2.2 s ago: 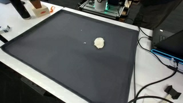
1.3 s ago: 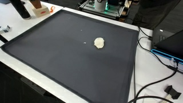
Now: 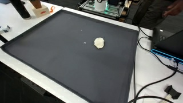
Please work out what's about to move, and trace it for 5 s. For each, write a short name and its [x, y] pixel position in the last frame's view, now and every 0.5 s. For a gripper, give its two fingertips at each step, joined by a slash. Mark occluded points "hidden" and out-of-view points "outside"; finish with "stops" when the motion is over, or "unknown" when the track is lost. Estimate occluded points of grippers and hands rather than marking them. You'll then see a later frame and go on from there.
thin wooden stick: hidden hidden hidden hidden hidden hidden [92, 9] [97, 16] [100, 22] [102, 27] [101, 31]
gripper: outside outside outside outside outside outside [88, 5]/[89, 4] [93, 11]/[94, 10] [96, 18]/[98, 17] [99, 23]/[100, 22] [98, 27]/[99, 26]

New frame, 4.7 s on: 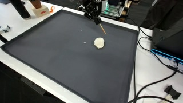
thin wooden stick: [102, 29] [101, 32] [99, 33] [97, 34] [96, 31] [95, 26] [93, 21] [91, 19] [91, 19] [90, 18] [90, 20]
gripper: [99, 24]/[100, 23] [97, 28]/[99, 27] [96, 29]/[97, 29] [94, 29]/[95, 29] [93, 26]/[94, 26] [92, 21]/[94, 21] [90, 15]/[92, 15] [89, 9]/[91, 9] [89, 9]/[91, 9] [90, 11]/[92, 12] [92, 14]/[94, 15]

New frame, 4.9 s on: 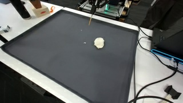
thin wooden stick: [91, 20] [89, 23] [85, 26] [85, 32] [86, 35] [87, 38] [88, 40] [89, 41] [90, 39] [92, 35] [96, 31]
gripper: [92, 13]/[93, 14] [91, 17]/[93, 18] [88, 21]/[89, 22] [89, 27]/[90, 28] [90, 32]/[91, 33] [90, 34]/[92, 35] [91, 36]/[92, 37] [91, 36]/[93, 37] [93, 34]/[94, 35] [94, 30]/[96, 31] [97, 25]/[99, 26]

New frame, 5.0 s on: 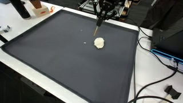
thin wooden stick: [96, 31] [100, 27] [102, 25] [104, 23] [104, 27] [103, 31] [103, 36] [102, 37] [101, 38] stops
gripper: [97, 25]/[99, 26] [102, 20]/[104, 21] [105, 16]/[107, 17] [105, 16]/[107, 17] [106, 21]/[108, 21] [104, 28]/[105, 28] [103, 31]/[104, 31] [102, 33]/[104, 33] [101, 33]/[103, 33] [101, 34]/[103, 34] [101, 35]/[103, 35]

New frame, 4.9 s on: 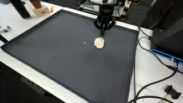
thin wooden stick: [101, 39] [101, 39] [101, 39] [102, 39] [104, 36] [106, 32] [109, 27] [111, 25] [112, 24] [113, 27] [114, 34]
gripper: [101, 35]/[103, 35] [101, 36]/[103, 36] [101, 36]/[103, 36] [102, 35]/[104, 35] [104, 31]/[106, 31] [107, 26]/[109, 26] [110, 21]/[112, 21] [113, 16]/[115, 16] [113, 16]/[115, 16] [113, 20]/[115, 20] [113, 28]/[115, 28]

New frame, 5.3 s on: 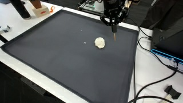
thin wooden stick: [115, 37] [114, 39] [113, 38] [114, 39] [113, 40] [112, 41] [113, 40] [114, 39] [116, 37] [114, 33] [111, 28]
gripper: [113, 31]/[115, 31] [111, 33]/[113, 33] [110, 34]/[112, 33] [110, 35]/[112, 34] [109, 36]/[111, 36] [107, 38]/[109, 37] [107, 38]/[109, 38] [108, 37]/[110, 37] [111, 33]/[113, 33] [111, 28]/[113, 28] [108, 21]/[110, 21]

